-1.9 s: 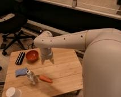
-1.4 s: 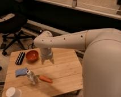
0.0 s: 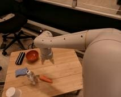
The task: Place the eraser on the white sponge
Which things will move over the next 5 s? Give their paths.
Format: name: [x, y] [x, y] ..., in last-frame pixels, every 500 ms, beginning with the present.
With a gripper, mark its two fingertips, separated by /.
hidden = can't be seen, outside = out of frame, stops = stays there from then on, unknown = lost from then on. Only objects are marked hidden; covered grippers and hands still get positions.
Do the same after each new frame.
robot's right gripper: [42, 63]/[54, 62] [42, 63]/[54, 62] [42, 63]/[54, 62] [41, 61]/[53, 60] [34, 55]/[46, 52] [20, 47]/[33, 44] [11, 45]/[24, 42] [11, 46]/[23, 43] [11, 46]/[24, 43] [9, 47]/[21, 45] [10, 50]/[22, 49]

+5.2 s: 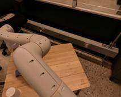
robot's right gripper: [11, 52]/[23, 51] [10, 54]/[21, 54] [11, 56]/[22, 55] [12, 57]/[22, 56] [12, 58]/[23, 57] [14, 58]/[24, 57] [15, 59]/[25, 57] [13, 59]/[24, 58] [15, 60]/[24, 59] [18, 59]/[21, 58] [19, 59]/[20, 59]

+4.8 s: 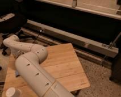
black eraser with white stripes: [20, 59] [19, 58] [20, 53] [16, 54] [13, 57] [13, 60] [14, 64] [17, 68] [18, 70] [19, 71] [20, 72]
robot's right gripper: [19, 59]/[20, 59] [19, 58]/[20, 58] [21, 52]/[22, 52] [15, 51]/[15, 51] [13, 55]/[14, 55] [13, 59]/[14, 58] [13, 62]/[14, 62] [17, 66]/[18, 66] [17, 68]/[18, 67] [19, 69]/[19, 68] [16, 72]/[23, 68]

